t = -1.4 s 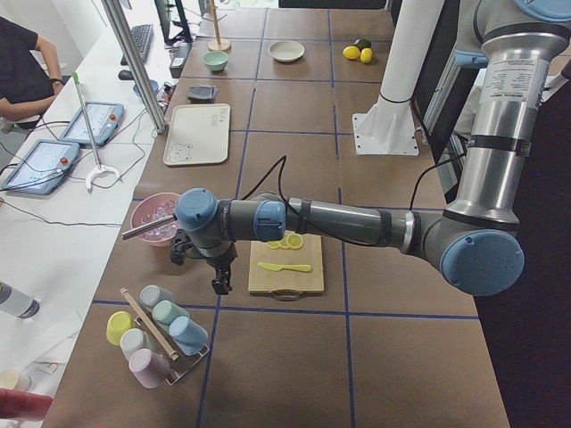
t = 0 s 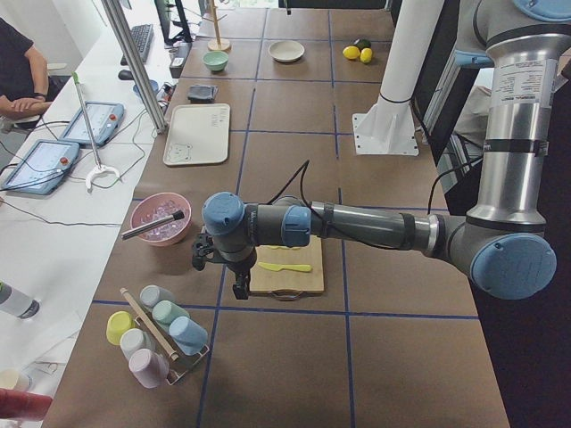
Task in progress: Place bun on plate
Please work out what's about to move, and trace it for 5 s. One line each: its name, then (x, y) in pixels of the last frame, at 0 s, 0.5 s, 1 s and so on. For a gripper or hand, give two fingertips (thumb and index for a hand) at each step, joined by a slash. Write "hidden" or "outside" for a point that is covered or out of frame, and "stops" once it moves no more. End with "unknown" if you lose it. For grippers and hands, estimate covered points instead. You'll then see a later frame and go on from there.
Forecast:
cream round plate: (286, 51) (286, 51) (286, 51) (286, 51) (283, 54) (279, 57) (279, 75) (281, 103) (285, 124) stops
hand on the left: (32, 102)/(44, 103) (60, 91)/(71, 90) (89, 81)/(99, 78) (117, 71)/(126, 65) (107, 70)/(117, 66) (96, 69)/(106, 67) (91, 68)/(100, 67) stops
hand on the right: (17, 102)/(12, 108) outside outside outside outside outside outside outside outside outside (72, 45)/(77, 50)
robot's left gripper: (247, 294)/(251, 263) (249, 295)/(253, 264) (251, 295)/(255, 264) (251, 294)/(255, 263) (251, 294)/(255, 263) (250, 292)/(255, 261) (254, 295)/(258, 264) (251, 293)/(259, 263) (252, 288)/(261, 258) (252, 286)/(262, 256) (263, 252)/(269, 225)
robot's right gripper: (289, 17)/(286, 11) (284, 30)/(285, 24) (285, 41)/(286, 36) (287, 47)/(288, 42) (287, 47)/(288, 46) (283, 47)/(283, 47) (279, 68)/(279, 68) (287, 101)/(287, 101) (289, 113)/(290, 113) (289, 115)/(289, 114) (285, 112)/(288, 109)

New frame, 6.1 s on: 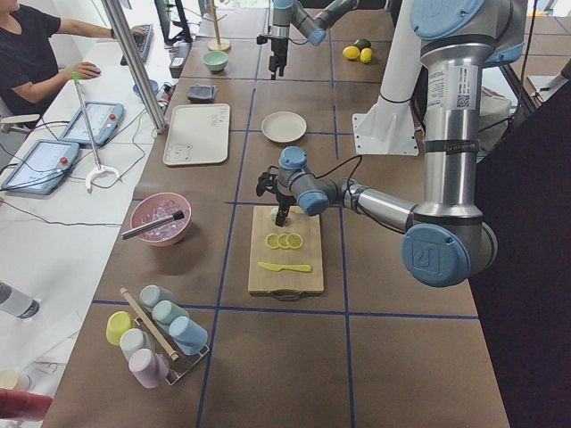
small white bun: (279, 214) (279, 214) (279, 211) (278, 209) (282, 186) (287, 154) (291, 123) (290, 124) stops
hand on the right: (134, 34)/(145, 31) (118, 43)/(124, 42) outside outside outside outside outside outside outside outside outside
robot's left gripper: (280, 226)/(287, 207) (277, 223)/(284, 205) (275, 224)/(281, 208) (276, 217)/(278, 211) (272, 183)/(272, 179) (291, 134)/(291, 131) (291, 125)/(291, 122) (286, 129)/(286, 127) (287, 130)/(287, 127) (285, 132)/(285, 123) (283, 127)/(284, 113)
robot's right gripper: (272, 82)/(280, 78) (272, 82)/(279, 78) (272, 82)/(279, 78) (272, 83)/(279, 79) (274, 68)/(281, 64) (278, 43)/(281, 39) (281, 39)/(284, 35) stops

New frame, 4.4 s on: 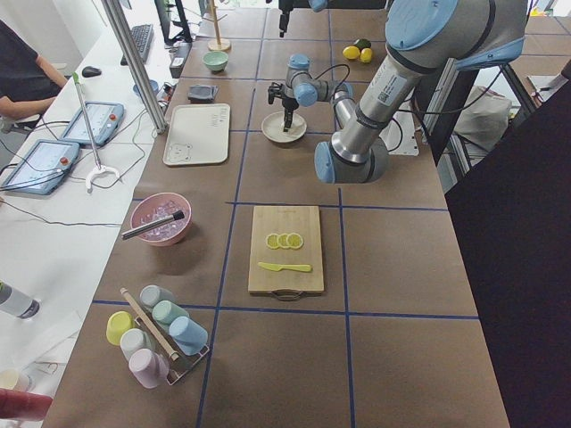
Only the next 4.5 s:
robot's left gripper: (286, 132)/(286, 125) (283, 126)/(284, 113) (281, 139)/(285, 123) (262, 172)/(270, 154) (233, 236)/(248, 214) (232, 275)/(247, 248) (237, 274)/(250, 246) (242, 273)/(254, 245) (244, 281)/(255, 253) (245, 291)/(255, 261)
robot's right gripper: (281, 39)/(284, 35) (281, 39)/(284, 35) (279, 36)/(282, 31) (278, 26)/(280, 20) (280, 9)/(279, 3) stops

